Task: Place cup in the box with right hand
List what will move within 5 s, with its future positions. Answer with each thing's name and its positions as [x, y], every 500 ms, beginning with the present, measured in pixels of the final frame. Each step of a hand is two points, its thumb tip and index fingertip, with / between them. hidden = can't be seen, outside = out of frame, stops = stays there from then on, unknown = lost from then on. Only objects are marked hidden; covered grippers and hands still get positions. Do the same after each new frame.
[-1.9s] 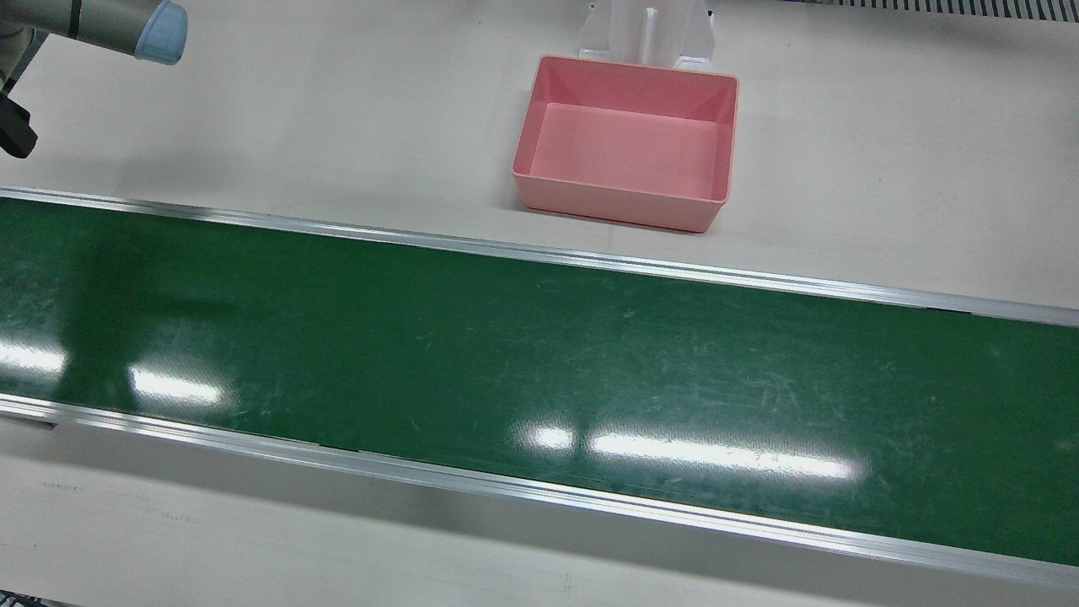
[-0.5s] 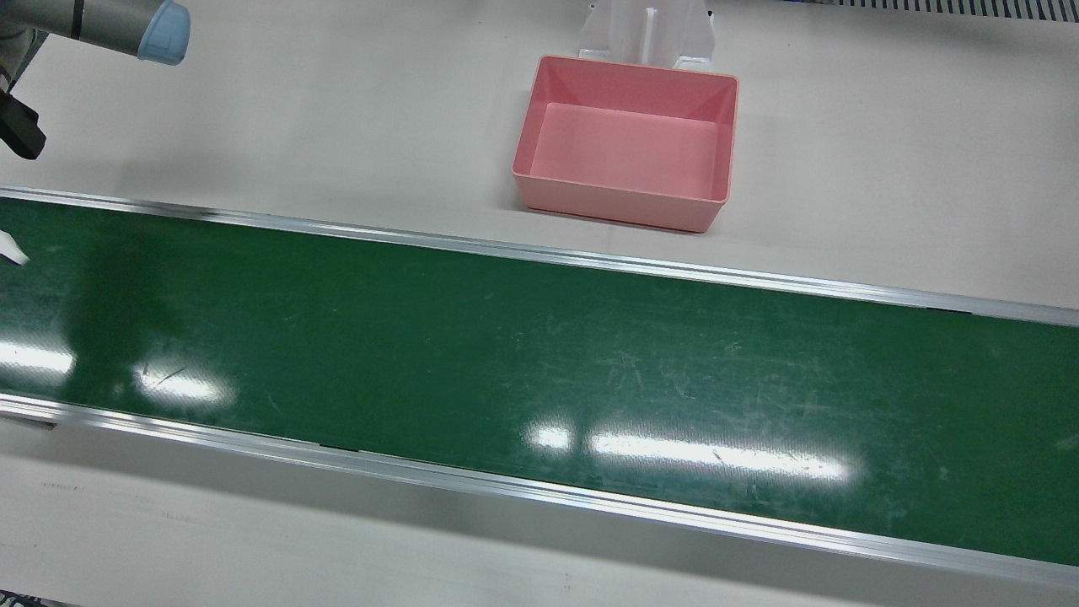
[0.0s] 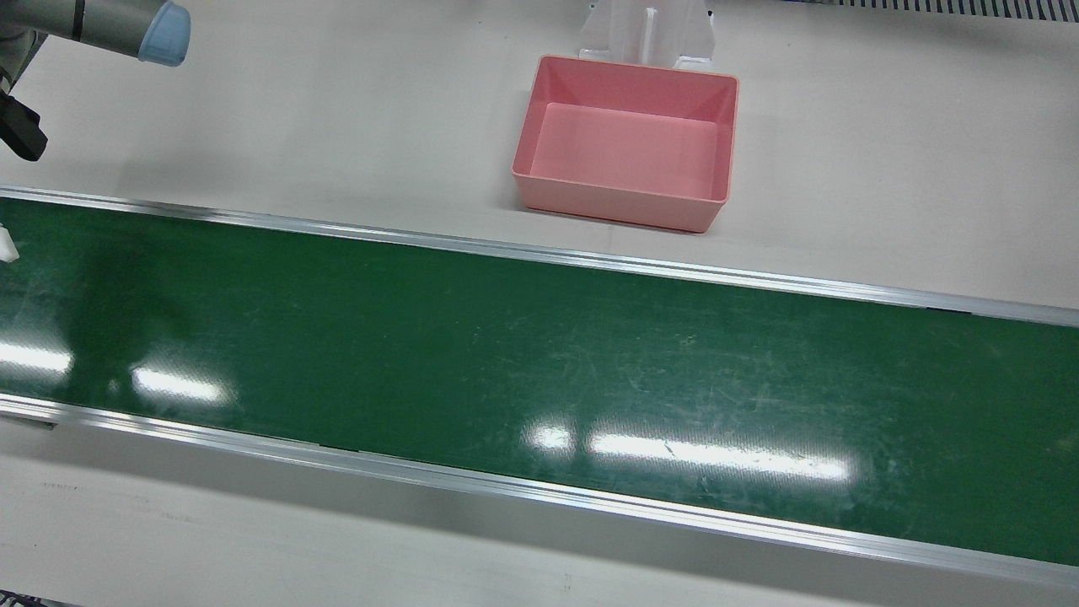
light blue plastic cup: hidden hidden hidden hidden hidden [1050, 421] [992, 411] [933, 402] [871, 393] [808, 385] [746, 376]
white and black five-fingered robot hand: [15, 258]/[0, 337] [21, 243]/[0, 335] [26, 227]/[0, 332] [32, 212]/[0, 329] [34, 209]/[0, 329] [36, 207]/[0, 329] [38, 207]/[0, 329] [37, 212]/[0, 330] [33, 226]/[0, 334] [29, 241]/[0, 337] [34, 229]/[0, 336]

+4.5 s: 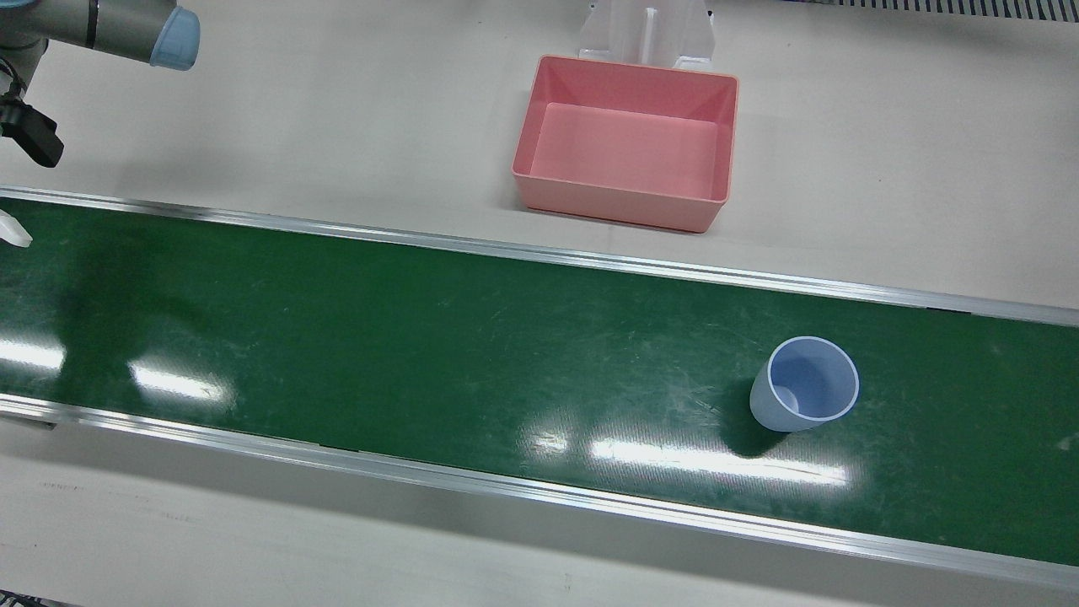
light blue plastic cup: [806, 384] [743, 375] [681, 366] [619, 358] [558, 350] [499, 342] [443, 334] [387, 327] [332, 319] [276, 312] [220, 306]
white and black five-fingered robot hand: [29, 241]/[0, 337] [34, 229]/[0, 336] [40, 217]/[0, 334] [44, 215]/[0, 336] [46, 219]/[0, 340] [49, 222]/[0, 344] [52, 224]/[0, 348] [56, 227]/[0, 351] [78, 233]/[7, 361] [100, 239]/[19, 367] [109, 242]/[33, 364]

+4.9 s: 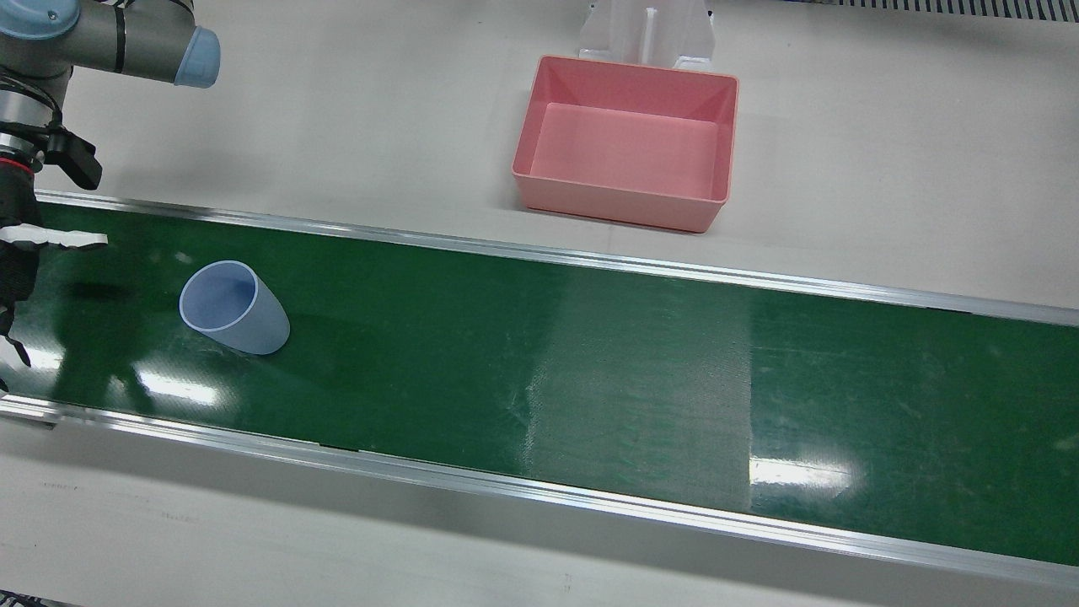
light blue plastic cup: [233, 307] [184, 302] [136, 296] [97, 286] [117, 248] [138, 209] [225, 162] [473, 94] hidden hidden [616, 181]
white and black five-fingered robot hand: [106, 241]/[29, 364] [118, 245]/[46, 363] [130, 248]/[64, 362] [141, 244]/[84, 349] [149, 194]/[117, 269] [158, 145]/[150, 188] [236, 95]/[247, 116] [481, 45]/[499, 65] [597, 16]/[635, 58] [612, 4]/[689, 67] [503, 22]/[581, 85]

